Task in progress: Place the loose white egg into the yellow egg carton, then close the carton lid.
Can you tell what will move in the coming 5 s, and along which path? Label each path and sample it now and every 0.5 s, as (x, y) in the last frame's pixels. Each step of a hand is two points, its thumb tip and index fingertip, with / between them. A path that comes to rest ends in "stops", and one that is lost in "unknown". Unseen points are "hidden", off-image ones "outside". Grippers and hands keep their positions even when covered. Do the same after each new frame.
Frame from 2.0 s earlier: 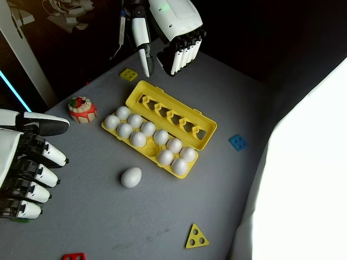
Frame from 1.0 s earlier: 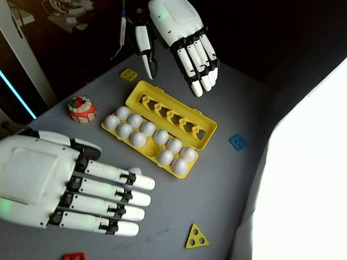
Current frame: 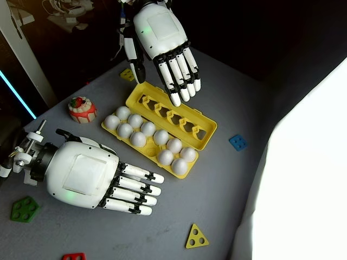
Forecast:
white egg: (131, 177) (131, 177) (131, 177) (131, 177) (131, 177) (131, 177) (130, 176) (140, 162) (146, 141) (151, 135) (154, 137)
left robot hand: (116, 155)/(164, 179) (115, 157)/(163, 181) (114, 161)/(163, 186) (118, 163)/(161, 186) (122, 165)/(159, 185) (123, 165)/(158, 185) (124, 165)/(152, 183) (134, 152)/(159, 169) (140, 133)/(164, 146) (145, 127)/(169, 141) (148, 128)/(171, 143)
right robot hand: (140, 83)/(177, 106) (138, 82)/(172, 105) (142, 83)/(178, 106) (144, 83)/(179, 106) (145, 83)/(179, 106) (144, 84)/(179, 107) (143, 85)/(178, 108) (144, 84)/(179, 107) (144, 84)/(178, 107) (148, 84)/(186, 106) (152, 85)/(192, 106)

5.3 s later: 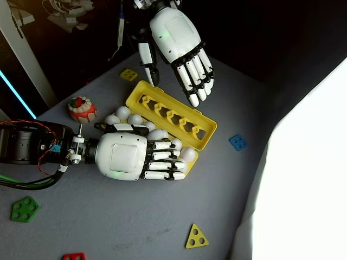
white egg: (155, 139) hidden hidden hidden hidden (151, 148) (151, 148) (151, 148) (151, 149) (149, 151) (148, 152)
yellow egg carton: (159, 129) (159, 129) (159, 129) (159, 129) (159, 129) (159, 129) (159, 129) (159, 129) (159, 130) (155, 134) (152, 138)
left robot hand: (149, 130)/(172, 145) (152, 118)/(191, 145) (156, 112)/(200, 151) (126, 125)/(170, 162) (96, 138)/(141, 173) (66, 151)/(111, 184) (68, 147)/(113, 182) stops
right robot hand: (155, 86)/(196, 106) (156, 86)/(196, 107) (153, 87)/(192, 107) (163, 89)/(194, 104) (173, 91)/(197, 102) (184, 94)/(199, 100) (181, 99)/(191, 105) (177, 103)/(184, 108) (170, 105)/(179, 109) (155, 106)/(169, 113) (140, 106)/(159, 117)

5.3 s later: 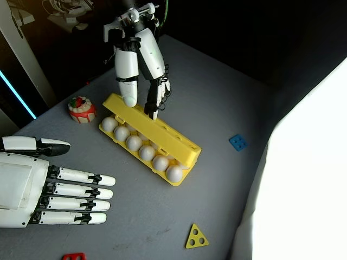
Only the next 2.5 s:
left robot hand: (70, 146)/(115, 181) (70, 146)/(115, 181) (70, 147)/(115, 181) (71, 147)/(107, 180) (72, 147)/(89, 177) (73, 146)/(70, 173)
right robot hand: (131, 106)/(153, 120) (116, 109)/(142, 123) (102, 111)/(130, 127) (100, 110)/(127, 122) (117, 104)/(137, 103) (133, 99)/(147, 85)

